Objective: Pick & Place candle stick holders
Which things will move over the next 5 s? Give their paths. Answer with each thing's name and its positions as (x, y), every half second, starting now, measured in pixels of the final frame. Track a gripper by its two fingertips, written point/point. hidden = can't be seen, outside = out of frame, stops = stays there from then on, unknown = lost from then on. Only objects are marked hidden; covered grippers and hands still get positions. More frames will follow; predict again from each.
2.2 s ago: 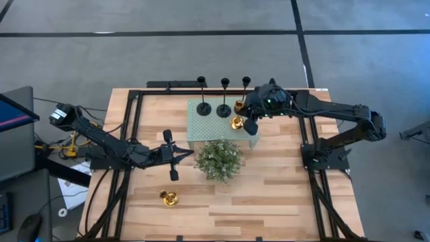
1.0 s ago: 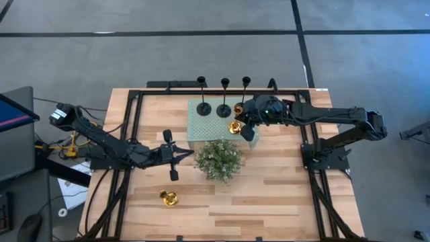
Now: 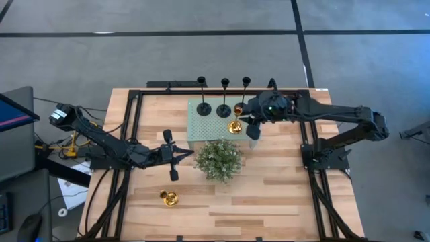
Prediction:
robot's left gripper: (194, 151)/(194, 151) (193, 152)/(194, 152) (179, 176)/(179, 177) (161, 191)/(161, 191) (154, 184)/(154, 184) (155, 191)/(155, 191) (158, 195)/(158, 195) (160, 193)/(160, 194) (164, 189)/(164, 193) (164, 193)/(163, 200) (170, 192)/(169, 202)
robot's right gripper: (239, 118)/(240, 114) (260, 122)/(260, 121) (252, 141)/(252, 140) (242, 156)/(242, 156) (239, 161)/(239, 161) stops

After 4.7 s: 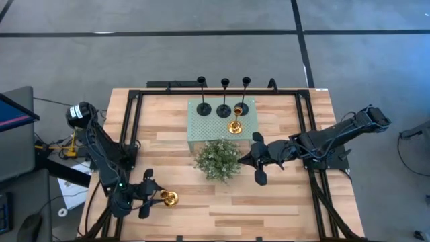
gold candlestick holder: (169, 198) (169, 198) (169, 198) (171, 190) (173, 178) (176, 165) (188, 145) (208, 120) (213, 119) stops
robot's left gripper: (166, 192)/(165, 201) (170, 193)/(170, 201) (170, 196)/(170, 200) (171, 198)/(171, 199) (175, 197)/(175, 197) (175, 175)/(175, 176) (188, 137)/(188, 137) (209, 116)/(209, 116) (217, 117)/(217, 118) stops
robot's right gripper: (238, 162)/(238, 162) (238, 162)/(238, 162) (238, 162)/(238, 162) (238, 162)/(238, 162) (239, 162)/(239, 162) (241, 166)/(241, 166) (244, 167)/(244, 167) (252, 172)/(252, 172) (254, 176)/(254, 176) stops

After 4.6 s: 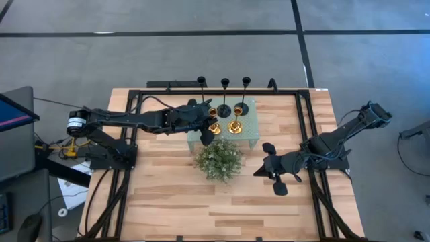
robot's left gripper: (216, 119)/(216, 120) (216, 120)/(217, 121) (216, 119)/(217, 119) (216, 118)/(217, 119) (216, 118)/(217, 120) (215, 117)/(218, 122) (211, 113)/(214, 120) (205, 115)/(207, 122) (204, 131)/(204, 132) (199, 141)/(199, 142) (195, 145)/(195, 145)
robot's right gripper: (254, 175)/(254, 175) (254, 175)/(254, 175) (254, 175)/(254, 175) (254, 175)/(254, 175) (254, 175)/(254, 175) (254, 176)/(254, 176) (257, 181)/(257, 181) (257, 181)/(257, 181) (256, 178)/(256, 178) (262, 170)/(262, 170) (269, 159)/(269, 159)

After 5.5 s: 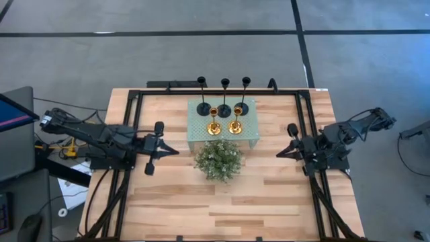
robot's left gripper: (179, 152)/(179, 152) (178, 157)/(178, 157) (178, 158)/(178, 158) (178, 157)/(178, 157) (174, 160)/(174, 160) (167, 167)/(167, 167) (162, 172)/(161, 172) (167, 165)/(167, 165) (171, 160)/(171, 161) (173, 156)/(173, 157) (173, 156)/(173, 157)
robot's right gripper: (276, 156)/(276, 156) (279, 154)/(279, 154) (278, 151)/(278, 151) (282, 148)/(282, 148) (291, 147)/(291, 147) (288, 149)/(288, 149) (287, 150)/(287, 150) (285, 152)/(285, 152) (278, 158)/(278, 158) stops

